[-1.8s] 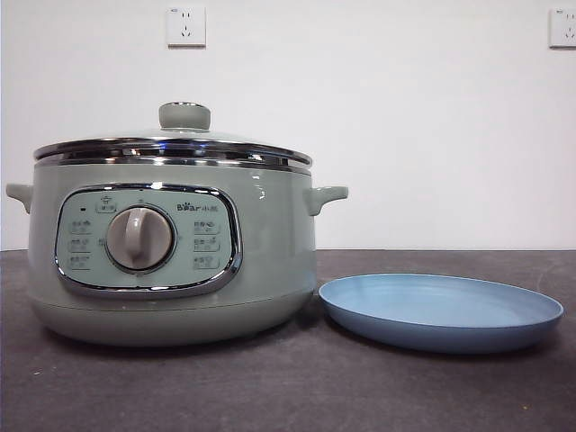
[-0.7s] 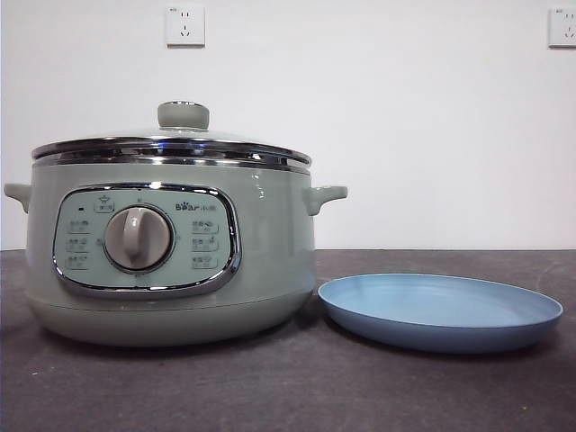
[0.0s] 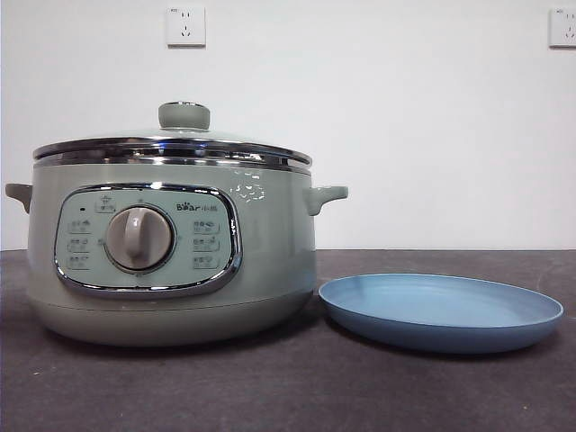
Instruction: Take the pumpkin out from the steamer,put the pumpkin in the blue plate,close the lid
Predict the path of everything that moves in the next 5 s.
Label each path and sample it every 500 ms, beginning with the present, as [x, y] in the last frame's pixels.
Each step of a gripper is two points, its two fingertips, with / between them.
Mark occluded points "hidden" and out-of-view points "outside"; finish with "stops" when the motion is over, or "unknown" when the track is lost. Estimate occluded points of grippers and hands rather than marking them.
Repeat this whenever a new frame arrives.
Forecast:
glass lid with knob: [174, 144] [174, 144] [174, 144] [174, 144] [174, 144] [174, 144] [158, 115] [104, 48] [46, 2] [22, 2] [20, 4]
left gripper: outside [43, 9]/[46, 0] [64, 32]/[81, 1] [141, 55]/[186, 23] [152, 106]/[207, 91] [163, 127]/[212, 121] [151, 93]/[195, 89] outside outside outside outside
right gripper: outside outside [557, 23]/[560, 27] [557, 33]/[560, 38] [559, 36]/[562, 42] [560, 38]/[563, 43] [544, 29]/[548, 34] [439, 38]/[443, 43] [265, 84]/[303, 95] [146, 163]/[225, 179] [193, 186]/[261, 191]

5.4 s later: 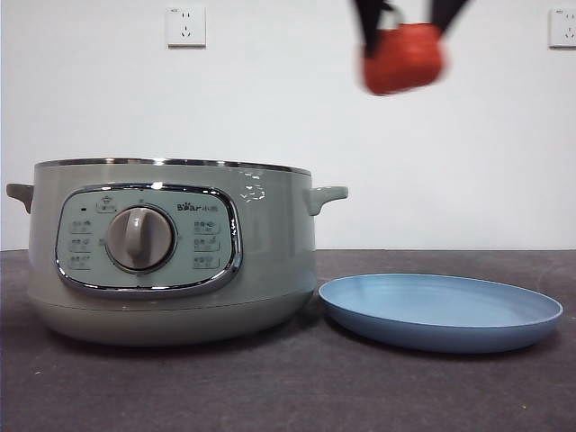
glass lid with knob: hidden [104, 4] [106, 4] [106, 4] [107, 66] [138, 115] [168, 139] [176, 144] stops
orange toy pumpkin: [403, 58] [489, 106] [455, 240] [451, 286] stops
left gripper: outside outside outside outside [87, 49]/[138, 44] [125, 90]/[172, 83] [158, 120]/[202, 112] [168, 128]/[212, 121] [167, 130]/[211, 125] [154, 134]/[208, 128] [124, 83]/[162, 74]
right gripper: [370, 56]/[436, 37] [450, 105]/[532, 92] [416, 237]/[496, 231] [398, 273]/[488, 269] [404, 119]/[495, 137] outside outside outside outside outside outside

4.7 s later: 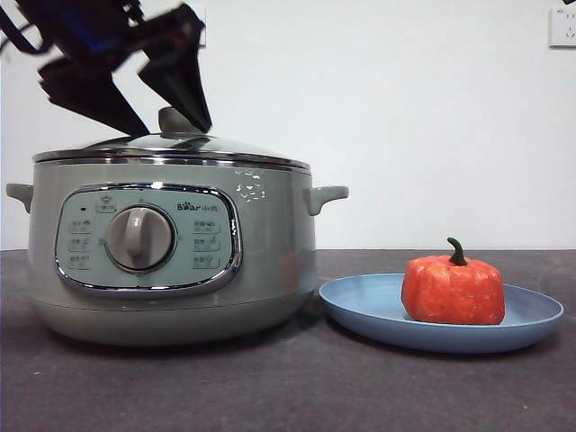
left gripper: [147, 136]/[207, 130] [108, 50]/[133, 40] [4, 12]/[8, 8] outside outside outside outside outside outside outside outside
right gripper: outside outside [537, 14]/[541, 22] [565, 33]/[569, 42] [573, 34]/[574, 41] [573, 35]/[574, 43] [574, 36]/[574, 42] [574, 36]/[574, 42] [574, 36]/[574, 42] outside outside

